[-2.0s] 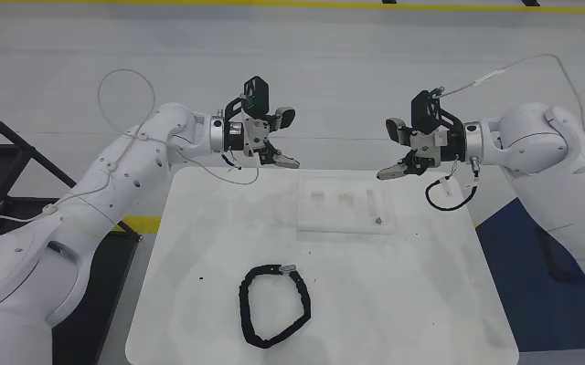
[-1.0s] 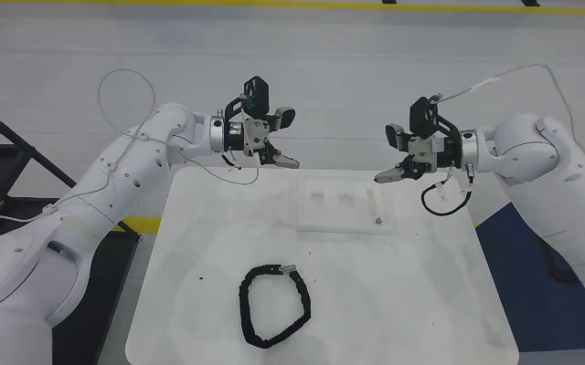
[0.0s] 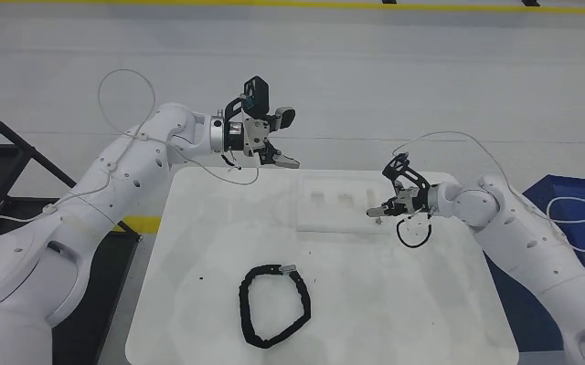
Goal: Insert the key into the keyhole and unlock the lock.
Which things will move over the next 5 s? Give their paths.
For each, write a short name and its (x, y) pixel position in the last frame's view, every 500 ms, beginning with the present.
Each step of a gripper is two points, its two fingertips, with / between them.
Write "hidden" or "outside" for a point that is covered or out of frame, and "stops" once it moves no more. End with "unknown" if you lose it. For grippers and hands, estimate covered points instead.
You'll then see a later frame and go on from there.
robot's right gripper: (366, 216)/(389, 189) (360, 224)/(394, 207) (358, 226)/(391, 211) (355, 230)/(388, 217) (351, 228)/(385, 218) (363, 223)/(381, 220) (367, 222)/(380, 221) (375, 221)/(376, 220) (378, 214)/(379, 214) (372, 212)/(373, 212) (371, 209)/(372, 209)

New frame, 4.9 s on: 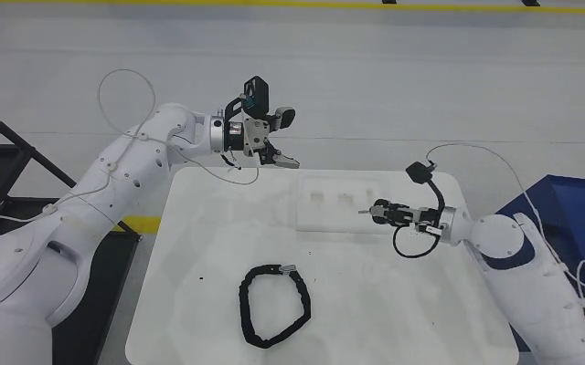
small silver key: (368, 212) (396, 208) stops
robot's left gripper: (294, 112)/(300, 166) (294, 112)/(300, 166) (294, 112)/(300, 166) (295, 158)/(296, 211) (296, 199)/(291, 251) (291, 228)/(286, 276) (291, 229)/(286, 277) (286, 238)/(281, 287) (288, 242)/(283, 293) (288, 250)/(283, 291) (291, 261)/(289, 275)
robot's right gripper: (368, 210)/(368, 209) (396, 207)/(396, 207) stops

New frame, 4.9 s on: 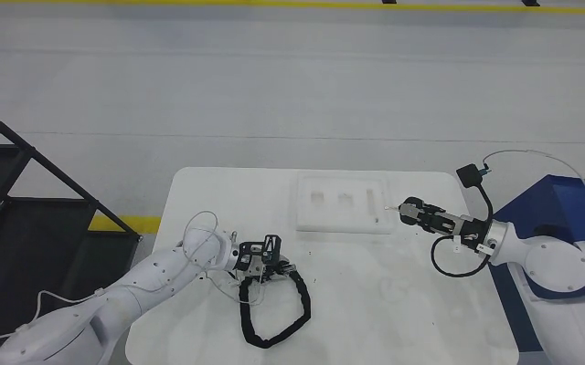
small silver key: (396, 208) (396, 208) (392, 214) (373, 235) (374, 233) (369, 245) (365, 248) (364, 247) (361, 244) (356, 244) (353, 245)
black sleeved chain lock: (274, 304) (275, 302) (280, 298) (308, 265) (314, 270) (319, 265) (322, 262) stops
robot's left gripper: (290, 260)/(288, 279) (294, 261)/(294, 264) (304, 256)/(303, 259) (322, 243)/(321, 247) (328, 239)/(327, 243) (332, 240)/(332, 244) (334, 242)/(334, 246) (335, 239)/(335, 243) (338, 240)/(338, 244) (334, 239)/(335, 243) (334, 238)/(334, 242)
robot's right gripper: (397, 207)/(397, 207) (397, 207)/(397, 207) (392, 211)/(393, 211) (373, 232)/(374, 231) (375, 229)/(375, 229) (370, 240)/(370, 239) (362, 248)/(363, 247) (363, 245)/(363, 245) (361, 242)/(362, 241) (356, 239)/(357, 239) (350, 244)/(351, 244)

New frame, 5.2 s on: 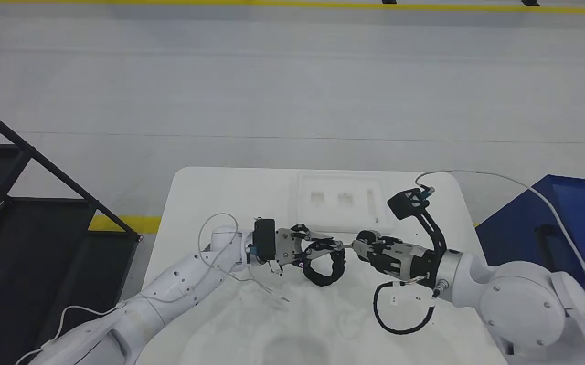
small silver key: (352, 246) (352, 247) (350, 247) (348, 249) (346, 248) (346, 244) (348, 235) (353, 231) (358, 230) (359, 234) (360, 242)
robot's left gripper: (334, 239)/(334, 243) (334, 240)/(334, 244) (336, 240)/(337, 244) (335, 243)/(336, 247) (337, 246)/(337, 250) (331, 237)/(332, 241) (331, 231)/(331, 234) (336, 232)/(336, 235) (341, 230)/(341, 234) (343, 232)/(343, 235) (346, 240)/(346, 243)
robot's right gripper: (350, 244)/(352, 243) (350, 245)/(351, 245) (347, 246)/(347, 246) (344, 249)/(344, 249) (342, 248)/(342, 247) (330, 247)/(356, 236) (351, 288)/(371, 231) (351, 289)/(371, 229) (346, 300)/(367, 229) (343, 298)/(365, 229) (366, 286)/(378, 216)

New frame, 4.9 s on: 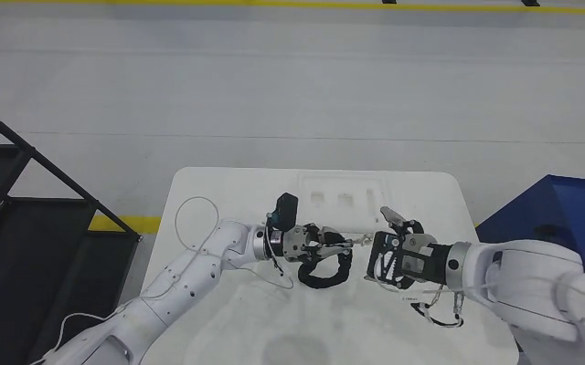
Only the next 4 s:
small silver key: (360, 241) (360, 245) (359, 250) (359, 250) (352, 258) (340, 263) stops
black sleeved chain lock: (325, 263) (325, 266) (325, 269) (333, 276) (330, 281) (324, 281) stops
robot's left gripper: (346, 239)/(346, 242) (348, 244)/(348, 247) (347, 245)/(347, 249) (347, 248)/(347, 251) (337, 253)/(337, 256) (324, 260)/(324, 263) (324, 221)/(322, 268) (310, 152)/(309, 206) (295, 111)/(300, 167)
robot's right gripper: (367, 284)/(381, 213) (359, 262)/(363, 235) (356, 255)/(356, 254) (357, 250)/(357, 249) (362, 272)/(378, 230) (359, 291)/(373, 235) (364, 266)/(375, 212) (386, 208)/(394, 152) (392, 178)/(400, 125)

